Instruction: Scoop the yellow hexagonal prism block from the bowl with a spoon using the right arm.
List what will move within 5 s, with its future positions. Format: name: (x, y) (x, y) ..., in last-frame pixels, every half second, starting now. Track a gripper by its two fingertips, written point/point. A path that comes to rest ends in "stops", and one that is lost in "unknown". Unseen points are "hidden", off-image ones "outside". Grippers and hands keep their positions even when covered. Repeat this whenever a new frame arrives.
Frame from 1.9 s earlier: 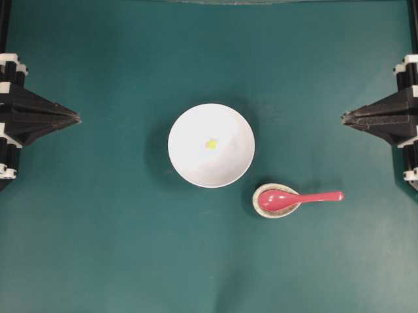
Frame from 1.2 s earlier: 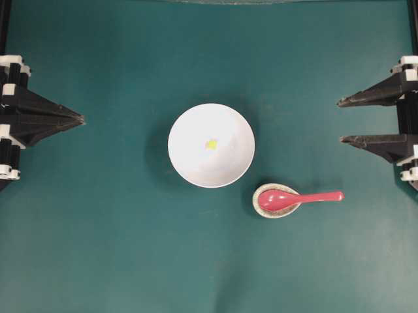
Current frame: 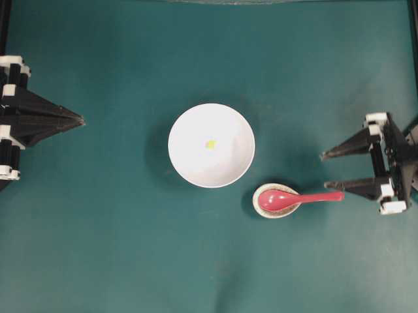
red spoon: (297, 199) (297, 199) (297, 199) (297, 199) (297, 199) (296, 200) (297, 192) (292, 171) (279, 141) (258, 143) (245, 144)
robot's right gripper: (336, 192)/(328, 149) (327, 219)/(318, 178) (317, 218)/(312, 179) (316, 217)/(312, 179) (315, 215)/(311, 182) (314, 210)/(311, 187) (317, 202)/(314, 178) (310, 184)/(308, 159) (294, 150)/(294, 126) (273, 150)/(274, 127) (255, 150)/(256, 128)

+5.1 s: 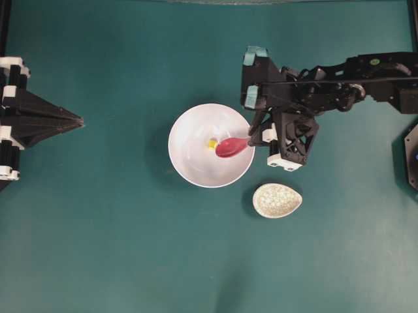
red spoon: (242, 144) (242, 143) (230, 140) (222, 132) (216, 127) (215, 132) (215, 132) (214, 134) stops
yellow hexagonal block: (212, 144) (211, 144) (203, 140) (192, 132) (184, 127) (182, 130) (180, 130) (179, 132) (187, 135) stops
robot's right gripper: (254, 151)/(254, 129) (252, 150)/(252, 129) (241, 146)/(243, 125) (228, 136)/(231, 115) (228, 134)/(232, 113) (225, 140)/(228, 118) (224, 141)/(228, 120) (223, 144)/(227, 123) stops

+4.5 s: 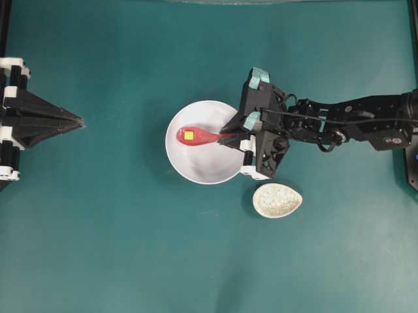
red spoon: (212, 137) (212, 137) (213, 137) (223, 137) (240, 138) (245, 137) (244, 136) (240, 131) (230, 122) (230, 110) (233, 106)
yellow hexagonal block: (189, 135) (189, 135) (189, 135) (199, 137) (216, 137) (220, 135) (217, 134) (211, 130) (200, 121) (199, 108) (202, 103)
robot's right gripper: (222, 147)/(226, 126) (222, 147)/(226, 126) (222, 147)/(226, 126) (229, 148)/(233, 126) (252, 149)/(257, 128) (260, 149)/(265, 128) (262, 150)/(266, 128) (254, 144)/(255, 120) (242, 134)/(244, 108) (245, 119)/(248, 92) (249, 119)/(251, 93)

